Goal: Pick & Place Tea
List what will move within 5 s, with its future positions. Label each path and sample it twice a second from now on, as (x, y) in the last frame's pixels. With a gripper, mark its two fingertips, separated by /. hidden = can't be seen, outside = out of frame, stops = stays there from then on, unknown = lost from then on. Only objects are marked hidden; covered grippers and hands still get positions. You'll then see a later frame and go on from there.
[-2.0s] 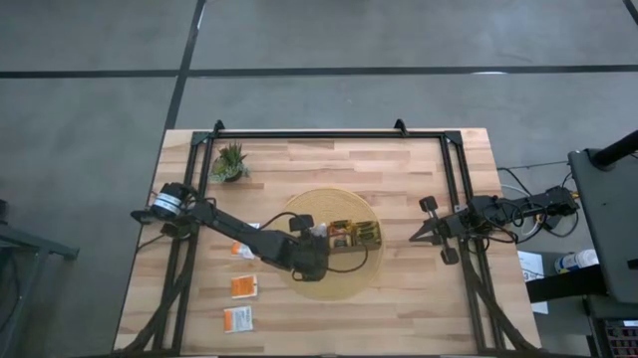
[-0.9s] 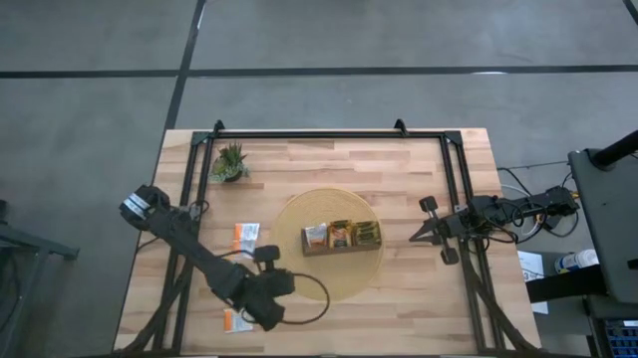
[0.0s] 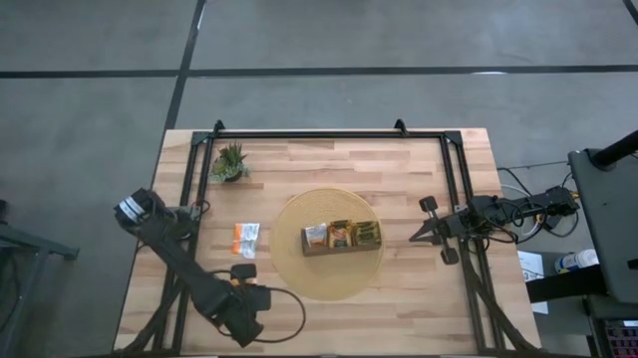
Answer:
robot's left gripper: (257, 297)/(257, 305) (249, 311)/(249, 321) (245, 306)/(246, 316) (246, 307)/(246, 307) (245, 315)/(245, 315) (244, 316)/(244, 316) (245, 312)/(244, 318) (246, 302)/(244, 309) (244, 308)/(243, 315) stops

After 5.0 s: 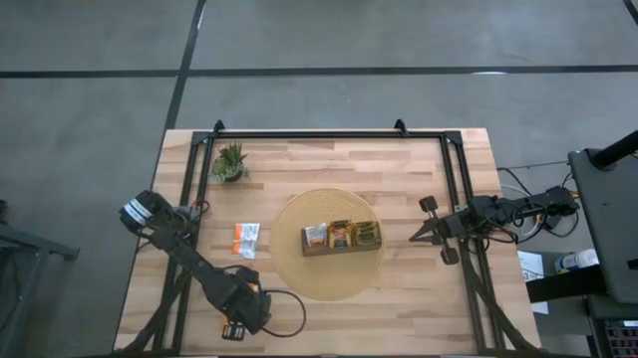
orange and white tea packet: (236, 321) (236, 321) (236, 321) (237, 322) (239, 325) (245, 329) (306, 309) stops
robot's left gripper: (248, 309)/(246, 316) (247, 310)/(245, 317) (247, 311)/(245, 318) (245, 313)/(245, 314) (248, 318)/(248, 318) (265, 322)/(265, 322) (291, 309)/(291, 309) (300, 291)/(300, 291) (301, 297)/(300, 302) (309, 284)/(307, 295) (311, 287)/(309, 298)

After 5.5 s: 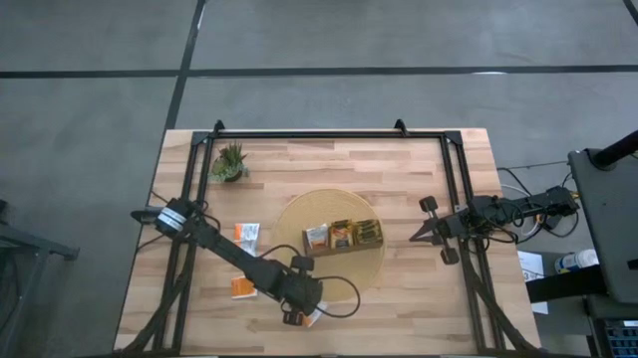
orange and white tea packet: (311, 312) (311, 312) (311, 312) (310, 313) (308, 314) hidden hidden (311, 244) stops
robot's left gripper: (314, 290)/(312, 300) (314, 297)/(314, 297) (313, 296)/(313, 296) (313, 294)/(312, 298) (312, 297)/(312, 298) (319, 277)/(319, 277) (309, 245)/(309, 245) (308, 240)/(308, 240) (305, 235)/(305, 235) (306, 241)/(306, 241) (308, 236)/(308, 236)

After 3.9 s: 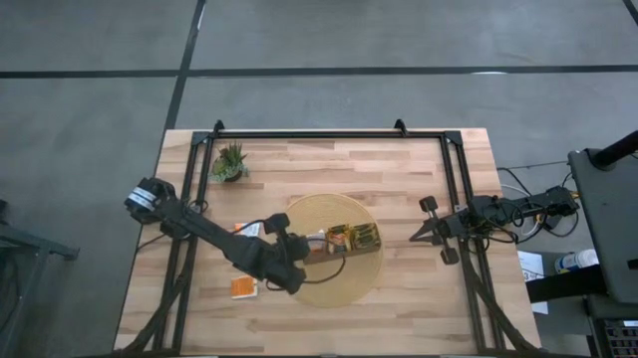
robot's left gripper: (305, 236)/(305, 236) (306, 241)/(306, 241) (307, 236)/(307, 236) (307, 236)/(308, 236) (305, 225)/(308, 232) (281, 240)/(284, 248) (265, 281)/(266, 290) (265, 305)/(265, 314) (264, 308)/(265, 316) (257, 295)/(258, 302) (254, 286)/(255, 293)

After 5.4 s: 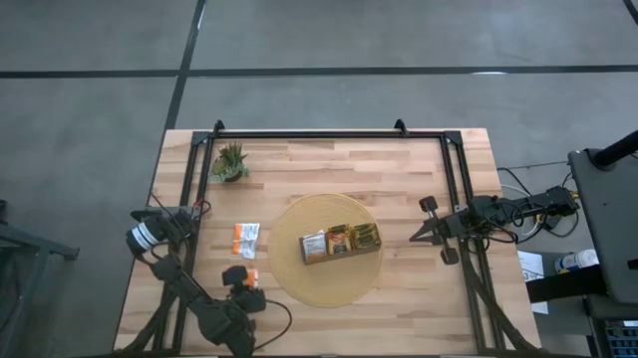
orange and white tea packet: (246, 279) (274, 285) (298, 271) (310, 260) (313, 249) (317, 243) (318, 243) (317, 245) (319, 253) stops
robot's left gripper: (253, 290)/(253, 290) (274, 289)/(274, 289) (295, 273)/(295, 273) (314, 273)/(314, 273) (309, 251)/(309, 251) (316, 245)/(316, 245) (316, 244)/(316, 244) (314, 244)/(314, 244) (316, 254)/(316, 254) (309, 249)/(311, 257) (303, 251)/(305, 260)

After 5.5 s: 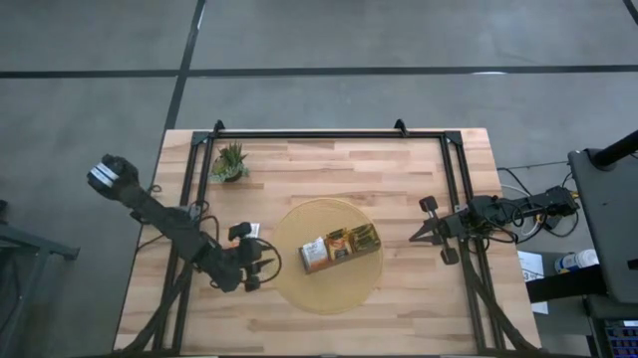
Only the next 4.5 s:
orange and white tea packet: (244, 247) hidden hidden hidden hidden (295, 261) (309, 262) (317, 260) stops
robot's left gripper: (274, 250)/(276, 260) (261, 245)/(263, 253) (256, 235)/(258, 241) (259, 239)/(259, 239) (276, 246)/(276, 246) (293, 265)/(293, 265) (302, 261)/(302, 261) (310, 256)/(310, 256) stops

